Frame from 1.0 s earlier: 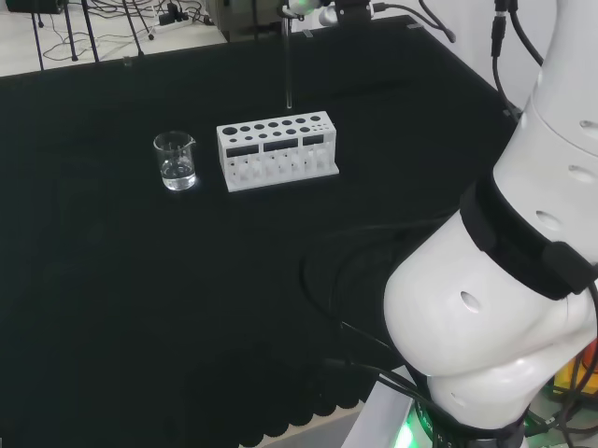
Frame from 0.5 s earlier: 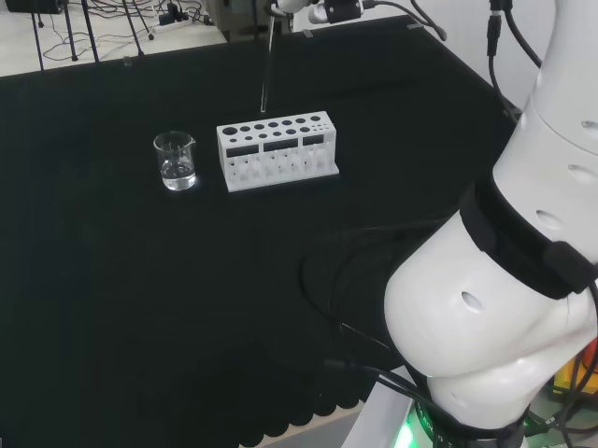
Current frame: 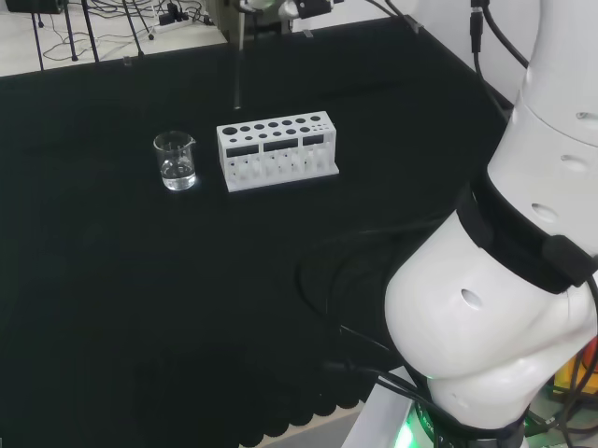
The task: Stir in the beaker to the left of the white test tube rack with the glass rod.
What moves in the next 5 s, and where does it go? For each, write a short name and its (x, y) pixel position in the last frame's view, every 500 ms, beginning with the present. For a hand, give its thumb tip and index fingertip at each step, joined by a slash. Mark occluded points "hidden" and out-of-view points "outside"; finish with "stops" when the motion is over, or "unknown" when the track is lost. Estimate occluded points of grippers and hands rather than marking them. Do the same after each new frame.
glass rod: (239, 52) (203, 61) (165, 72) (153, 84) (156, 94) (164, 109) (166, 120) (169, 124) (173, 122) (176, 120) (173, 124)
five-fingered robot hand: (244, 9)/(237, 5) (202, 16)/(195, 11) (163, 27)/(156, 21) (150, 38)/(142, 33) (153, 49)/(146, 44) (160, 62)/(153, 56) (163, 76)/(157, 69) (166, 80)/(160, 73) (170, 78)/(163, 71) (173, 76)/(167, 69) (170, 81)/(164, 73)

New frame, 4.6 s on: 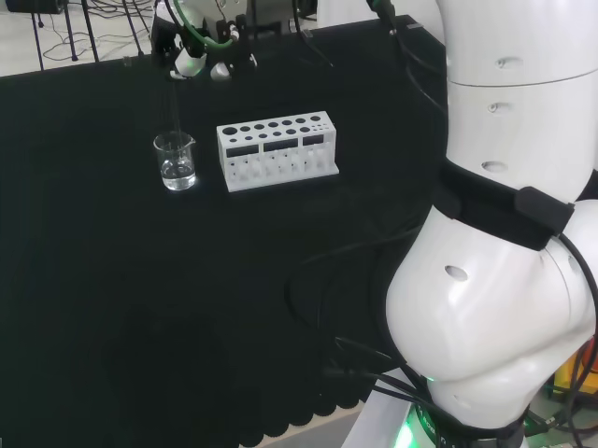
glass rod: (177, 119) (172, 125) (167, 130) (163, 130) (164, 122) (169, 118) (171, 122) (166, 125) (171, 123) (175, 122) (178, 121)
five-fingered robot hand: (174, 76)/(167, 68) (170, 83)/(163, 75) (165, 90)/(158, 81) (162, 91)/(155, 82) (162, 82)/(155, 74) (166, 77)/(159, 69) (170, 80)/(163, 72) (165, 84)/(159, 75) (169, 83)/(162, 74) (173, 82)/(166, 73) (176, 81)/(168, 73)

